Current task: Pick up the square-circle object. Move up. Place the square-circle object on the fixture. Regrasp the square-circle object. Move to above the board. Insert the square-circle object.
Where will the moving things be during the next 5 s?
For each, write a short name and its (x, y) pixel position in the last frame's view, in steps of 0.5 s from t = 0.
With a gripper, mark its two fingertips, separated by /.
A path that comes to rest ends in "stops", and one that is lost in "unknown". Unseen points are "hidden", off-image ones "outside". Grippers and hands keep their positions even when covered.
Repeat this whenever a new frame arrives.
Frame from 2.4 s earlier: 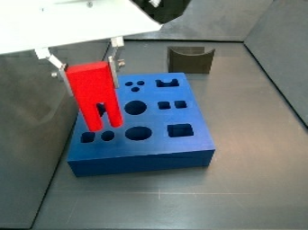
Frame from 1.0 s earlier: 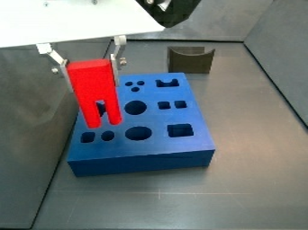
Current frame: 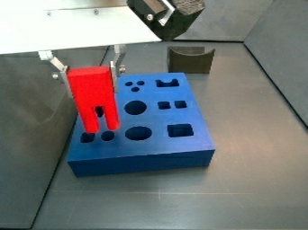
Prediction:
red square-circle peg: (93, 98) (93, 99) (94, 99) (90, 102) (87, 105) (88, 105) (91, 104) (93, 104) (96, 103) (99, 103) (95, 105)
gripper: (110, 91)/(84, 94) (110, 92)/(84, 96) (111, 92)/(85, 96) (107, 95)/(82, 98) (103, 99)/(76, 102) (105, 98)/(79, 100) (108, 97)/(83, 100) (110, 97)/(84, 100) (112, 96)/(86, 100) (115, 97)/(90, 101) (111, 98)/(86, 102)

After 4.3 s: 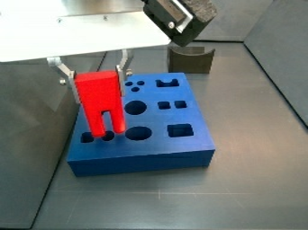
red square-circle peg: (100, 102) (97, 104) (92, 107) (87, 109) (91, 107) (101, 102) (107, 104) (112, 108) (110, 112) (110, 116) (112, 117)
blue board with shaped holes: (139, 120) (139, 120) (139, 120) (138, 120) (140, 115) (143, 109) (145, 107) (147, 106) (145, 109) (145, 112) (146, 112)
gripper: (116, 95)/(91, 99) (113, 98)/(88, 101) (106, 103)/(81, 106) (103, 104)/(78, 106) (103, 103)/(78, 105) (114, 95)/(91, 99) (120, 97)/(98, 101) (124, 103)/(103, 106) (120, 109)/(99, 113) (126, 111)/(104, 115) (127, 111)/(106, 115)

